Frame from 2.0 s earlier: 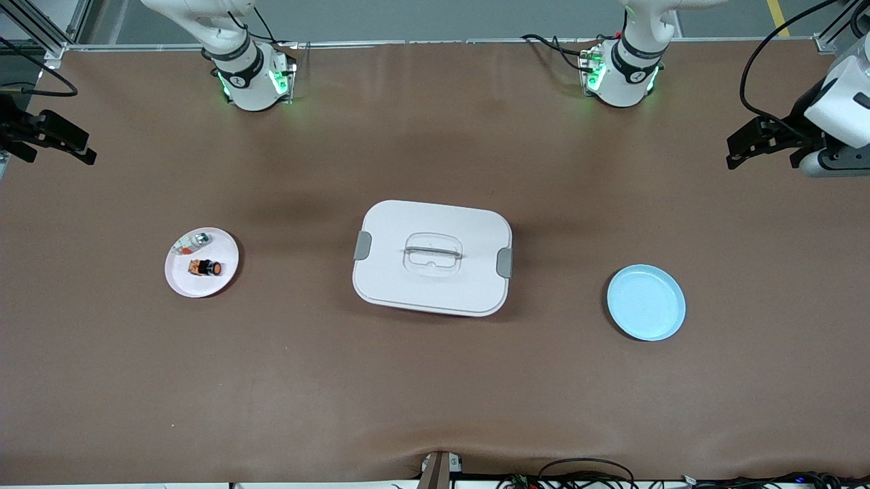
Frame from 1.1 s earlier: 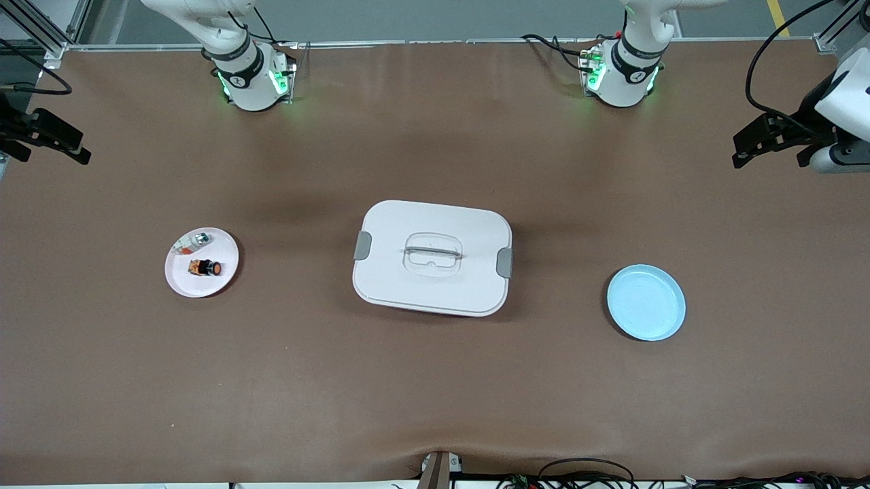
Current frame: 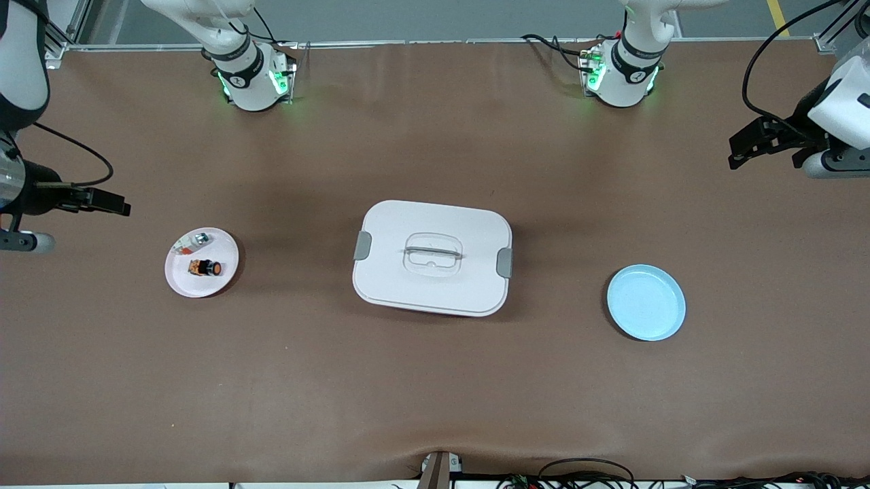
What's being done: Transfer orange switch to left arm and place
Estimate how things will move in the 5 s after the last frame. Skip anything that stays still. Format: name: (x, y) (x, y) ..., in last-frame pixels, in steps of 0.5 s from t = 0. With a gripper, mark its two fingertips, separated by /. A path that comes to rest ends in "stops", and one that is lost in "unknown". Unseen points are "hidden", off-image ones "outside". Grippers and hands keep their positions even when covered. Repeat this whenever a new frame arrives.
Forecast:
robot's right gripper: (79, 206)/(126, 210) (85, 225)/(131, 229) (116, 249)/(156, 253) (146, 256)/(181, 262) (162, 264)/(196, 268) (177, 265)/(209, 269) (182, 264)/(214, 268) (187, 264)/(218, 267) stops

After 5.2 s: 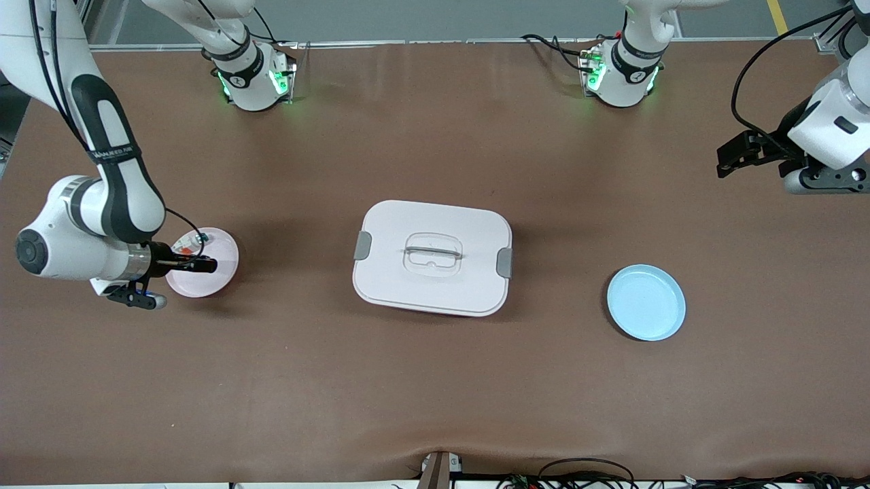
orange and black switch: (200, 265) (232, 257) (284, 250) (321, 244) (353, 241) (385, 243) (408, 245) (424, 243) (429, 242) (437, 246) (439, 250)
robot's left gripper: (721, 173)/(778, 172) (681, 166)/(736, 172) (618, 159)/(667, 167) (528, 157)/(572, 167) (471, 181)/(508, 190) (448, 199)/(480, 208) (433, 205)/(462, 217) (433, 232)/(460, 242) (426, 234)/(451, 244) stops
robot's right gripper: (190, 260)/(213, 265) (225, 248)/(246, 261) (281, 241)/(299, 262) (320, 229)/(335, 256) (352, 227)/(363, 258) (386, 230)/(394, 264) (410, 234)/(418, 269) (426, 229)/(433, 265) (431, 227)/(438, 263) (441, 230)/(447, 266) (442, 235)/(447, 272)

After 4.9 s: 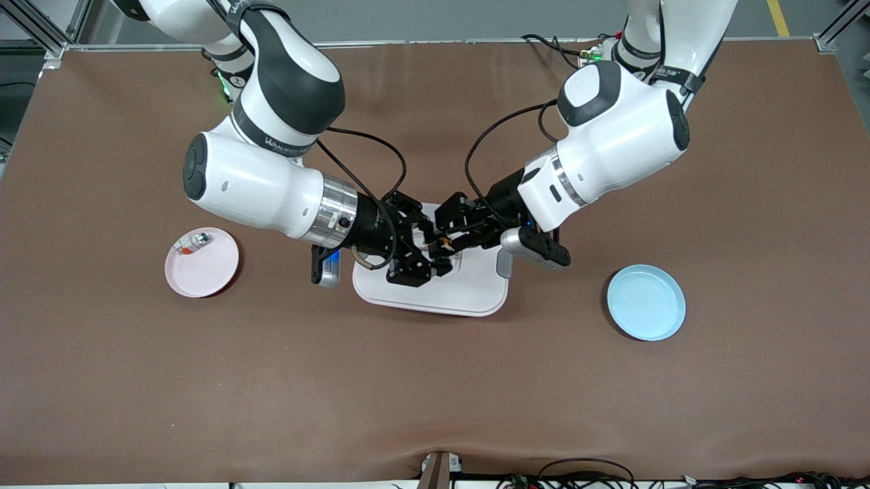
orange and black switch: (438, 249) (443, 253) (446, 255) (456, 264) (491, 278) (545, 284) (597, 287) (637, 290) (642, 293) (649, 295) (650, 299)
robot's left gripper: (426, 238)/(449, 248) (427, 242)/(447, 250) (430, 245)/(443, 250) (439, 251)/(452, 257) (476, 268)/(491, 275) (533, 271)/(549, 279) (600, 274)/(613, 285) (647, 280)/(655, 293) (647, 286)/(652, 298) (658, 290)/(660, 303) (658, 294)/(660, 306)
robot's right gripper: (441, 234)/(446, 270) (447, 237)/(451, 274) (448, 238)/(452, 275) (446, 234)/(451, 280) (407, 241)/(419, 286) (303, 243)/(330, 276) (211, 242)/(250, 260) (136, 238)/(182, 244) (103, 225)/(154, 229) (108, 221)/(158, 225) (100, 221)/(150, 225)

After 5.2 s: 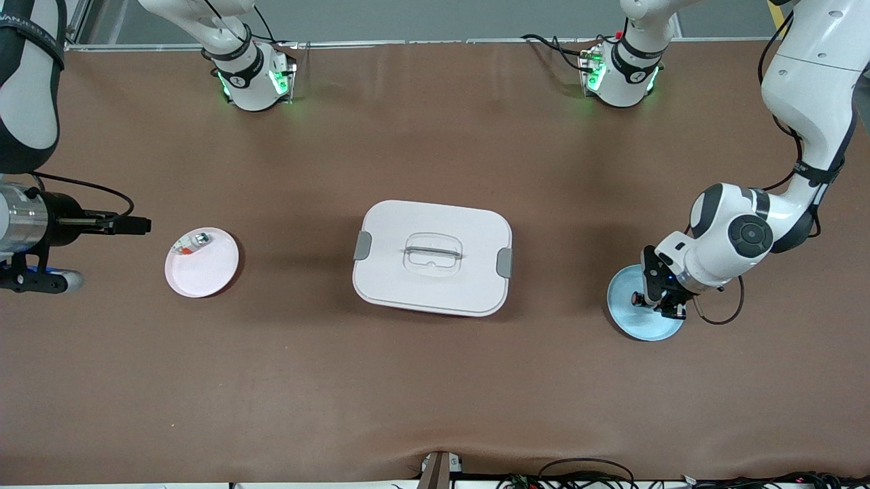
robot's left gripper: (657, 294)/(659, 309) (663, 291)/(671, 327) (673, 290)/(700, 326) (702, 286)/(749, 310) (727, 267)/(780, 273) (744, 236)/(801, 233) (769, 199)/(830, 193) (759, 169)/(820, 165) (757, 162)/(818, 158) (746, 157)/(805, 155) (735, 151)/(795, 154)
robot's right gripper: (98, 220)/(148, 225) (85, 216)/(135, 223) (67, 192)/(119, 200) (63, 193)/(114, 204) (72, 175)/(122, 186) (69, 175)/(119, 186) (60, 182)/(111, 191) (59, 184)/(112, 186) stops

